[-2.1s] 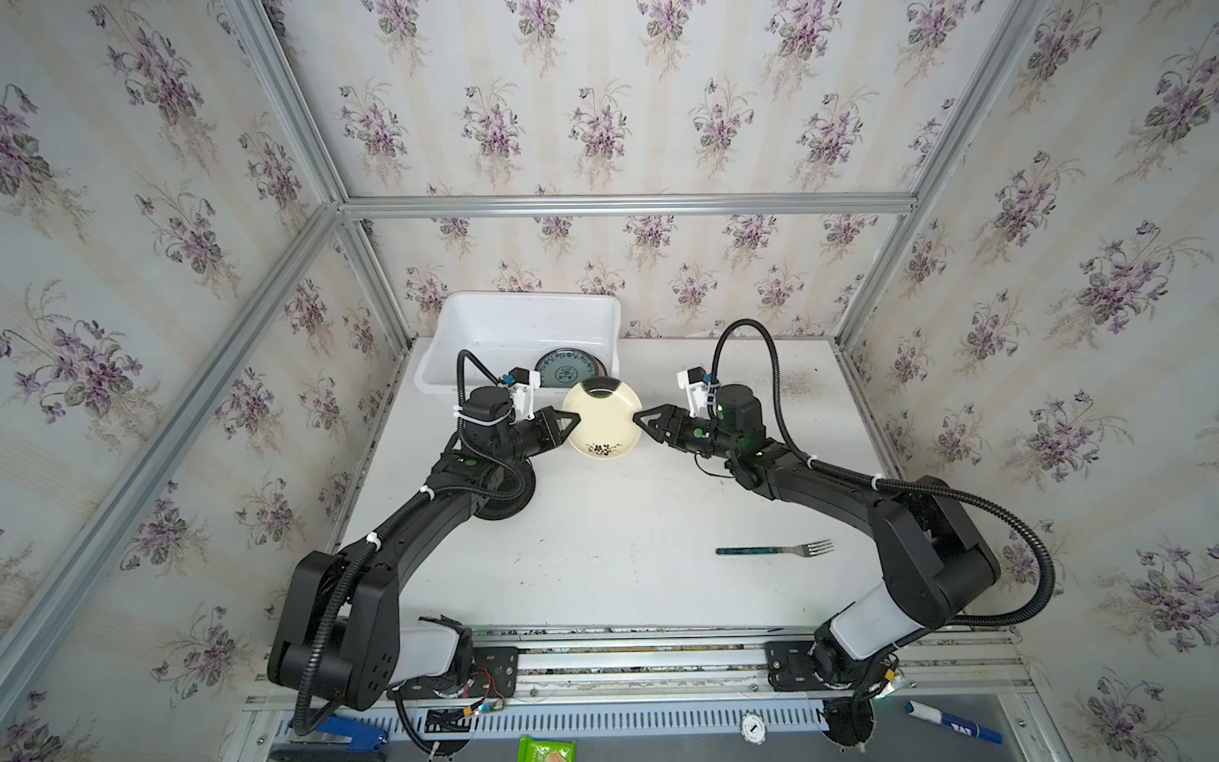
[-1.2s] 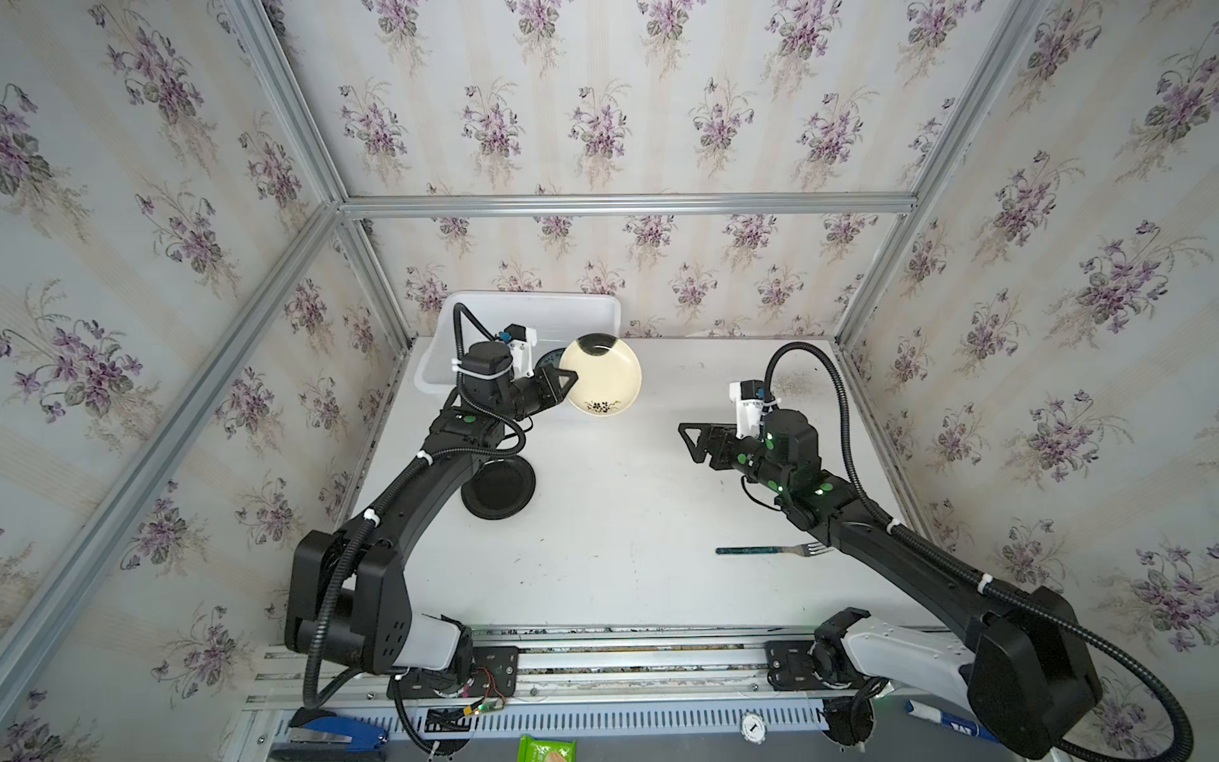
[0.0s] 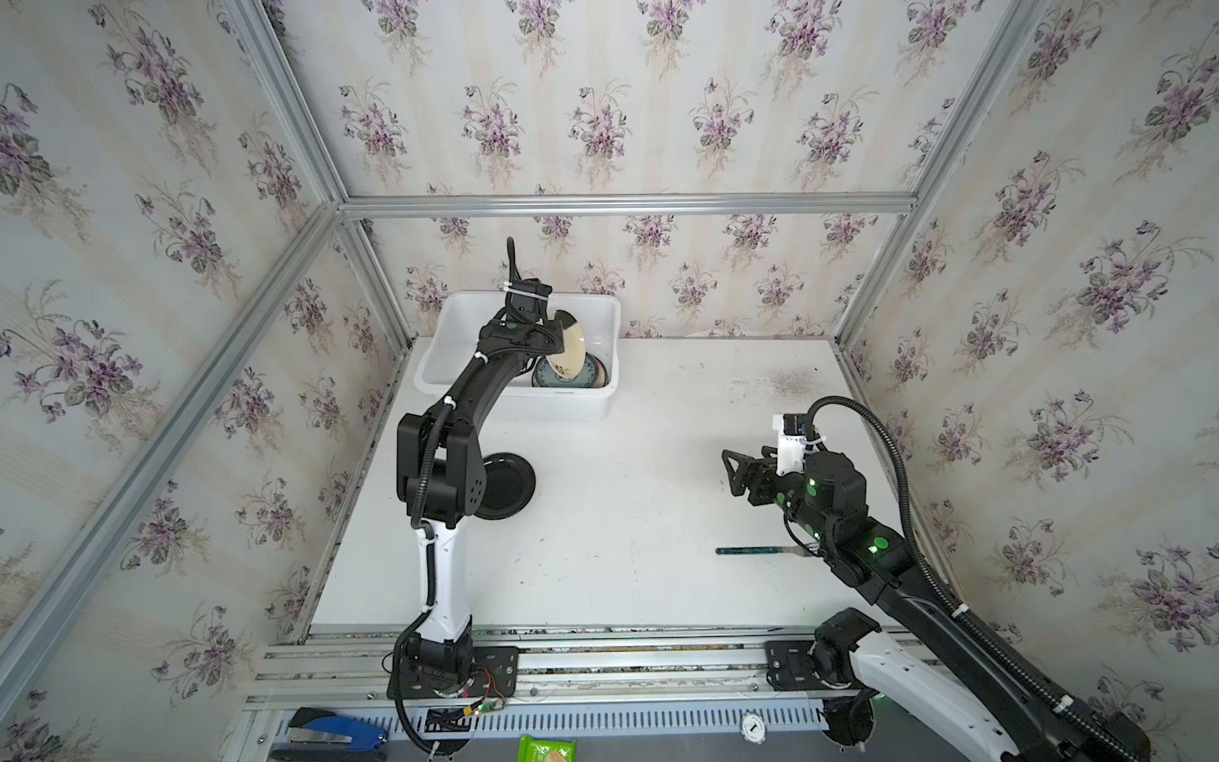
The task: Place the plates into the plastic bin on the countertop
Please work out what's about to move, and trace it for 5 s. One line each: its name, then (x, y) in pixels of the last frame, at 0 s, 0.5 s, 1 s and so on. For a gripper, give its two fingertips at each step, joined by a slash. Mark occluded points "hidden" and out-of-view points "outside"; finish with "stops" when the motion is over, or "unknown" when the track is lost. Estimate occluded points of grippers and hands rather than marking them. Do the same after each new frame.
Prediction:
black plate: (499, 486) (499, 486) (499, 486) (499, 486) (499, 486) (499, 486) (499, 486) (508, 484) (519, 483) (522, 470) (524, 453)
robot's left gripper: (544, 337)/(547, 336) (549, 354)/(557, 354) (531, 353)/(572, 355) (506, 357)/(553, 358) (458, 438)/(508, 425) (455, 501)/(499, 477) (467, 523)/(494, 499) (478, 516)/(488, 505) (492, 506)/(493, 504) (492, 499)/(493, 497) (493, 473)/(495, 471)
robot's right gripper: (724, 452)/(763, 449) (727, 456)/(766, 457) (725, 456)/(766, 459) (724, 455)/(766, 459) (687, 442)/(725, 439) (677, 441)/(712, 435) (675, 440)/(710, 436) (673, 440)/(707, 439) (660, 436)/(692, 438) (648, 432)/(674, 438) (651, 433)/(677, 441)

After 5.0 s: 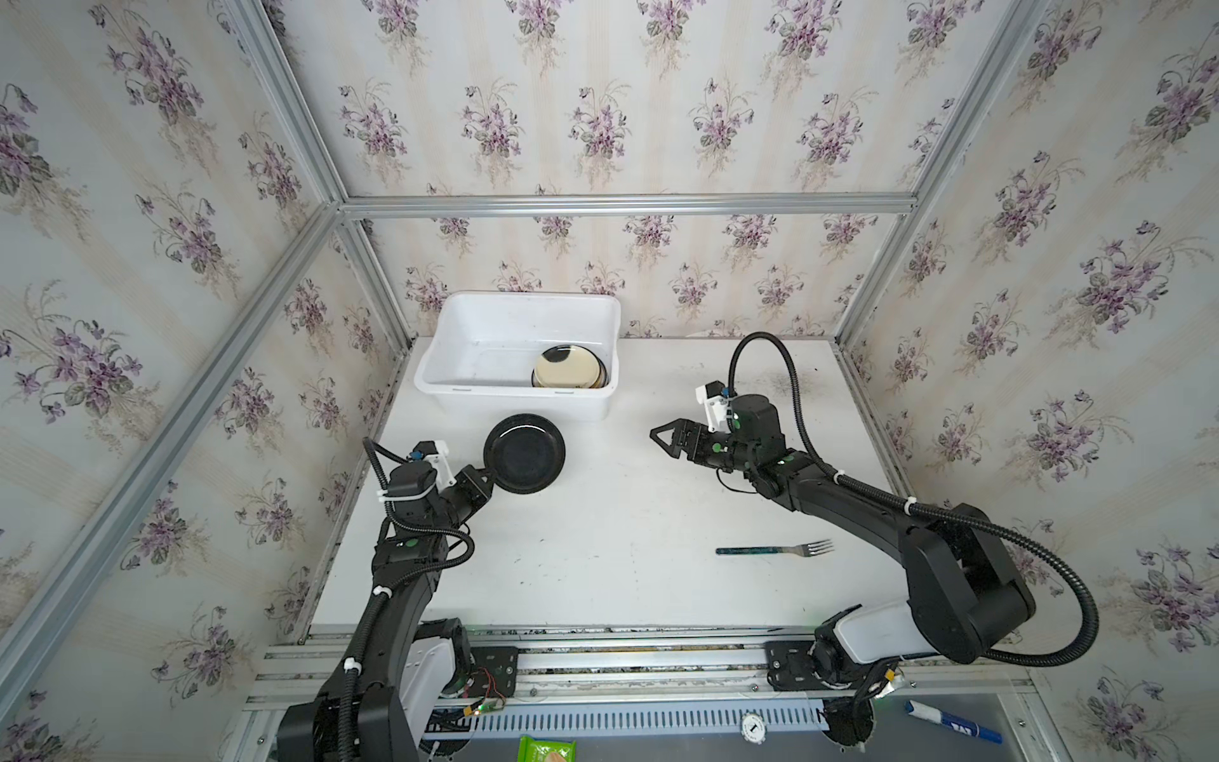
black plate: (524, 453) (544, 430) (551, 386) (552, 349) (557, 347) (560, 359) (566, 365) stops
robot's left gripper: (493, 473)/(495, 471) (513, 446)/(515, 445) (517, 398)/(519, 397) (521, 354)/(523, 353) (527, 355)/(529, 354) (540, 357)/(542, 357) (519, 357)/(560, 349) (500, 357)/(546, 350) (464, 404)/(512, 396) (436, 474)/(485, 462) (430, 452)/(478, 438)
robot's right gripper: (651, 433)/(677, 441) (665, 427)/(695, 432) (679, 434)/(714, 434) (697, 436)/(736, 434) (711, 441)/(753, 442) (722, 442)/(763, 449) (721, 437)/(761, 448) (732, 432)/(773, 446) (762, 433)/(809, 444) (780, 452)/(833, 463) (787, 455)/(839, 468)

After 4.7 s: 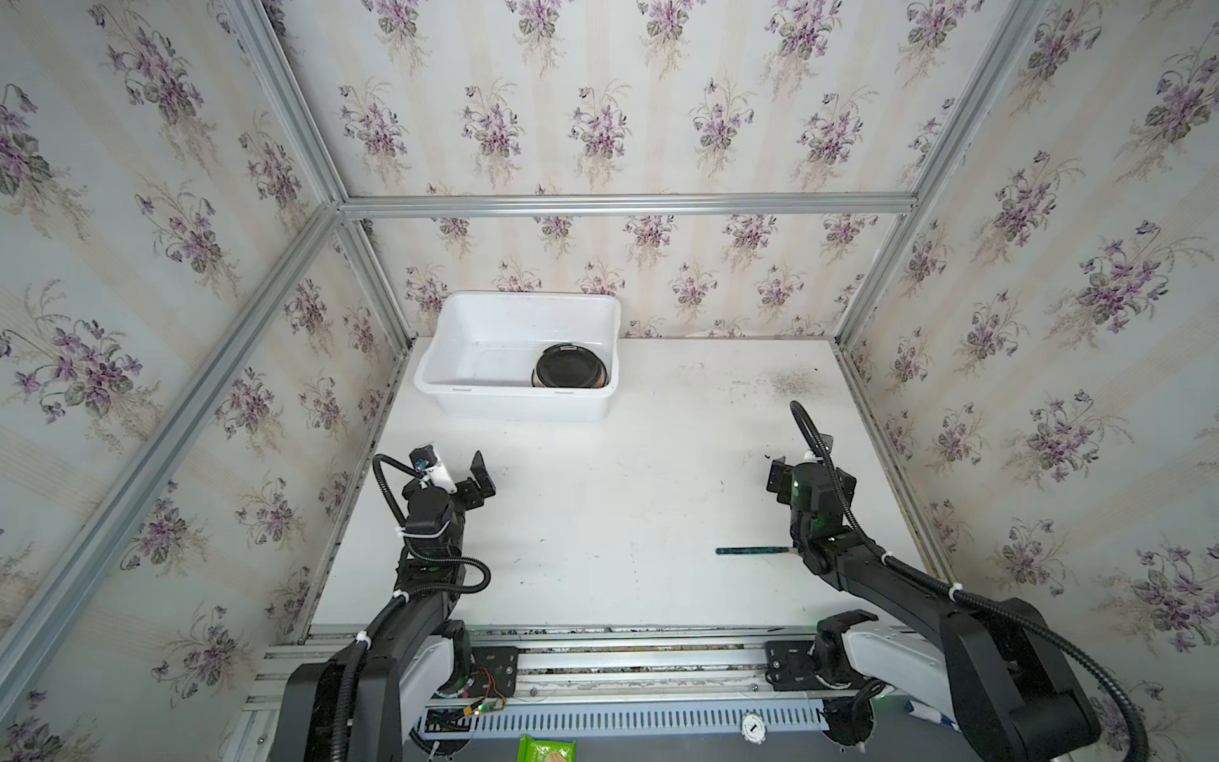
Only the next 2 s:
robot's left gripper: (431, 468)/(479, 455) (428, 448)/(476, 434) (450, 443)/(498, 439) stops
robot's right gripper: (784, 459)/(836, 470) (787, 449)/(840, 463) (794, 451)/(845, 466) (767, 437)/(816, 441) (763, 438)/(811, 440)

